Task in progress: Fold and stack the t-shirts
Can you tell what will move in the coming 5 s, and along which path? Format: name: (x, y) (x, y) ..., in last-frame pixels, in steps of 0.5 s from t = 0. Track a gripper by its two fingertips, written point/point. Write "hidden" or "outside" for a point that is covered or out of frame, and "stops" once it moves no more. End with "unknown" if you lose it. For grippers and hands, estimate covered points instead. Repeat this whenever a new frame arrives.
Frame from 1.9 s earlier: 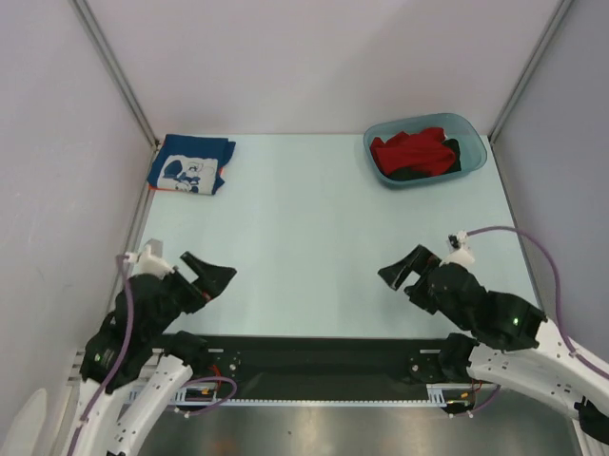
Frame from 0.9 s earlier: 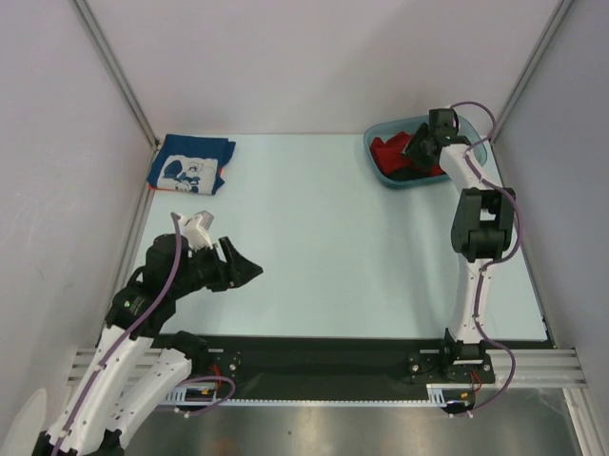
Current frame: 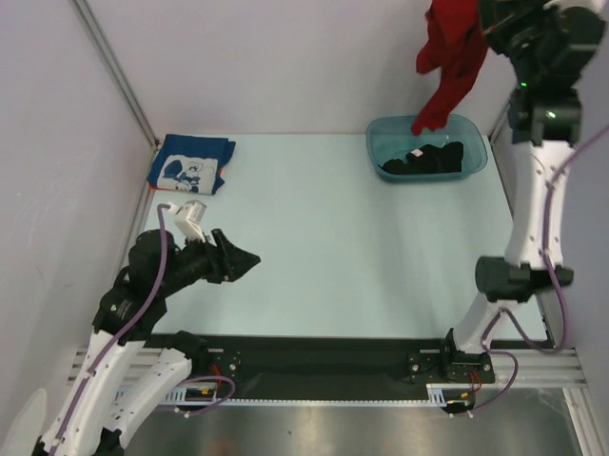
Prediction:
red t-shirt: (451, 55) (415, 183) (394, 245) (390, 259) (372, 252) (279, 208) (260, 214) (324, 277) stops
robot's left gripper: (244, 256)/(259, 256) (236, 267)/(249, 267) (241, 279)/(251, 277) (256, 284)/(267, 281) (256, 286)/(266, 283) (226, 271)/(236, 271) (175, 278)/(185, 278) (211, 284)/(226, 282) (227, 304)/(245, 297) (226, 315)/(248, 306) (241, 308)/(242, 308)
robot's right gripper: (482, 2)/(482, 2) (375, 191)/(401, 201) (392, 273)/(415, 284) (346, 223)/(373, 224) (351, 248)/(357, 245) (275, 182)/(275, 182) (331, 120)/(331, 120) (406, 220)/(435, 237) (385, 295)/(407, 304) (383, 291)/(402, 298) (389, 287)/(389, 287)

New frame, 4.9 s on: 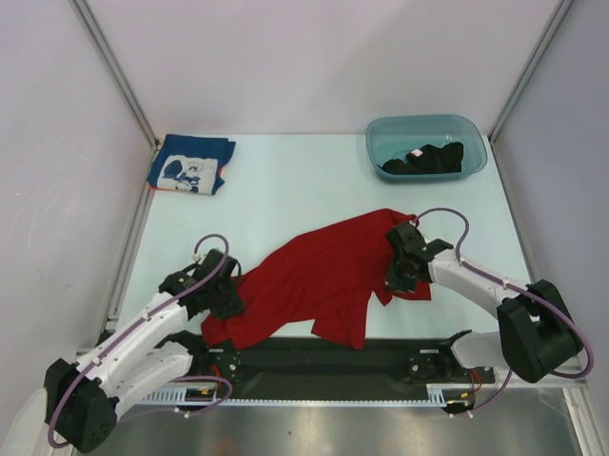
red t-shirt: (322, 277) (318, 277) (315, 277) (308, 275) (299, 269) (296, 266) (311, 262) (322, 261) (324, 261) (324, 261) (320, 255)
robot's left gripper: (239, 310)/(242, 309) (228, 316)/(254, 302) (249, 302)/(249, 302) (241, 215)/(241, 215) (193, 211)/(222, 196) (195, 274)/(222, 257) (202, 281)/(229, 266) (242, 290)/(270, 282) (270, 312)/(297, 312) (264, 305)/(289, 296) (247, 266)/(270, 256)
robot's right gripper: (389, 287)/(389, 287) (389, 281)/(389, 281) (402, 264)/(402, 264) (421, 207)/(421, 207) (370, 214)/(397, 219) (352, 314)/(378, 315) (376, 293)/(376, 293) (388, 257)/(414, 266) (398, 273)/(421, 284) (373, 269)/(381, 272) (379, 249)/(405, 259)

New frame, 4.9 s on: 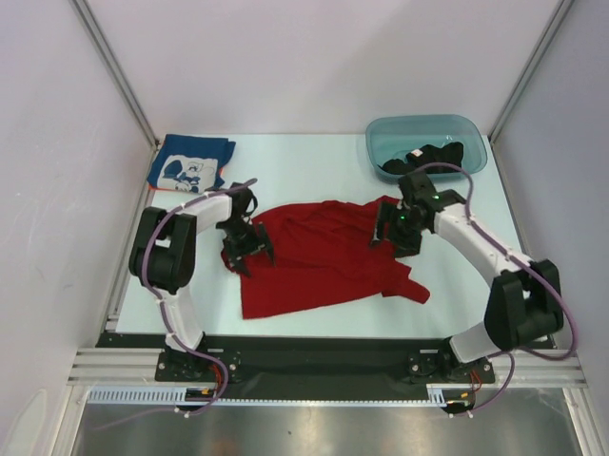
red t-shirt: (321, 256) (316, 253) (310, 250) (300, 239) (291, 228) (304, 233) (323, 224) (336, 190) (338, 184) (317, 223) (311, 224)
robot's left gripper: (250, 275)/(272, 264) (235, 280)/(265, 271) (235, 291)/(260, 284) (242, 274)/(242, 274) (161, 194)/(161, 194) (152, 140)/(152, 140) (243, 177)/(243, 177) (213, 120)/(213, 120) (177, 134)/(177, 134) (195, 145)/(195, 145) (218, 161)/(218, 161)
robot's right gripper: (370, 247)/(394, 255) (382, 275)/(410, 288) (353, 283)/(355, 284) (326, 241)/(328, 242) (376, 212)/(377, 212) (383, 177)/(384, 176) (391, 155)/(392, 155) (374, 135)/(375, 135) (445, 161)/(445, 162) (429, 148)/(430, 148) (368, 161)/(370, 162)

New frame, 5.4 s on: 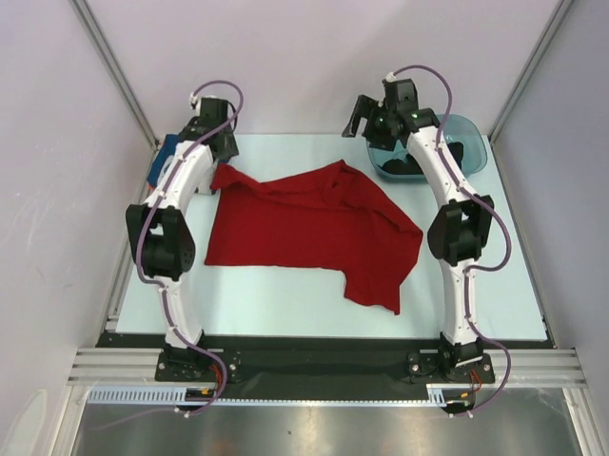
red t-shirt: (314, 228) (314, 228) (314, 228) (314, 228) (313, 229) (308, 230) (306, 231) (306, 231) (301, 213) (309, 192) (299, 206)
robot's left gripper: (207, 158)/(226, 153) (200, 229)/(212, 223) (203, 257)/(214, 248) (205, 267)/(213, 258) (203, 260)/(203, 260) (189, 253)/(189, 253) (190, 253)/(190, 253) (190, 253)/(190, 253) (179, 231)/(179, 231) (144, 120)/(144, 120) (83, 108)/(83, 108)
robot's right gripper: (344, 136)/(370, 145) (383, 236)/(399, 239) (392, 260)/(406, 263) (395, 263)/(409, 267) (390, 296)/(405, 300) (382, 301)/(393, 305) (380, 310)/(392, 314) (381, 316)/(382, 317) (394, 230)/(394, 230) (460, 132)/(460, 132) (497, 114)/(497, 114)

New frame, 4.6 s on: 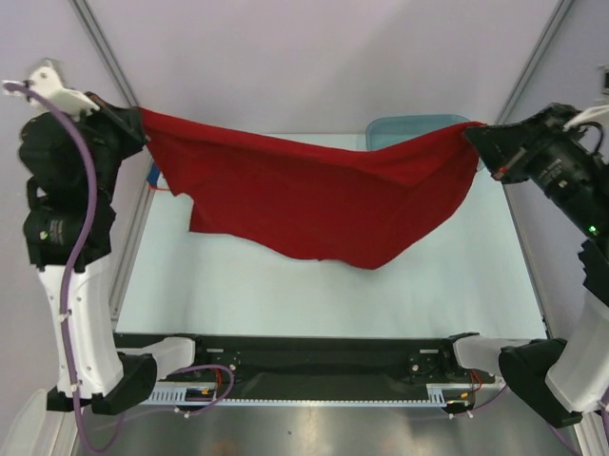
red t-shirt: (313, 190) (297, 209) (301, 193) (298, 140) (304, 121) (318, 141) (307, 135) (296, 129) (293, 129) (297, 209) (298, 262)
robot's left gripper: (135, 109)/(135, 109) (86, 105)/(86, 105) (130, 118)/(130, 118) (93, 83)/(93, 83) (39, 83)/(39, 83) (126, 38)/(126, 38) outside (112, 35)/(112, 35) (34, 75)/(34, 75) outside (149, 158)/(149, 158)
robot's right gripper: (468, 126)/(468, 126) (496, 113)/(496, 113) (473, 106)/(473, 106) (534, 32)/(534, 32) (594, 15)/(594, 15) outside outside outside (597, 14)/(597, 14) outside (414, 100)/(414, 100)

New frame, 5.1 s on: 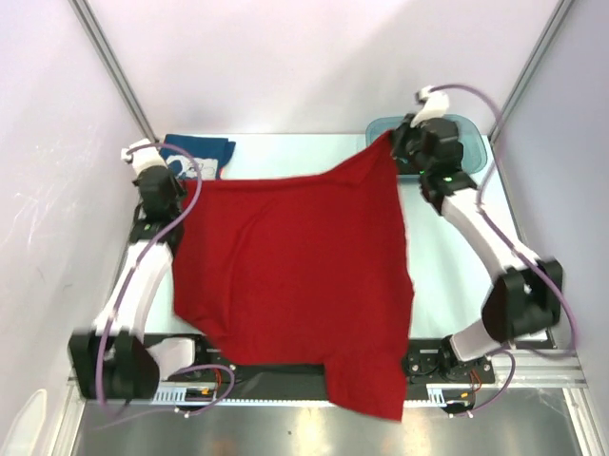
red t-shirt: (298, 271) (295, 246) (295, 246) (299, 189) (317, 176) (293, 233) (288, 251) (287, 255) (286, 258) (285, 260) (299, 254)
robot's left gripper: (163, 179)/(163, 179) (181, 174)/(181, 174) (187, 177)/(187, 177) (149, 112)/(149, 112) (83, 105)/(83, 105) (48, 113)/(48, 113) (161, 159)/(161, 159) (127, 99)/(127, 99) (39, 113)/(39, 113) (67, 105)/(67, 105) (180, 160)/(180, 160)
robot's right gripper: (392, 133)/(392, 133) (369, 134)/(369, 134) (368, 133)/(368, 133) (415, 75)/(415, 75) (529, 116)/(529, 116) (532, 131)/(532, 131) (420, 137)/(420, 137) (430, 98)/(430, 98) (556, 143)/(556, 143) (499, 107)/(499, 107) (409, 142)/(409, 142)

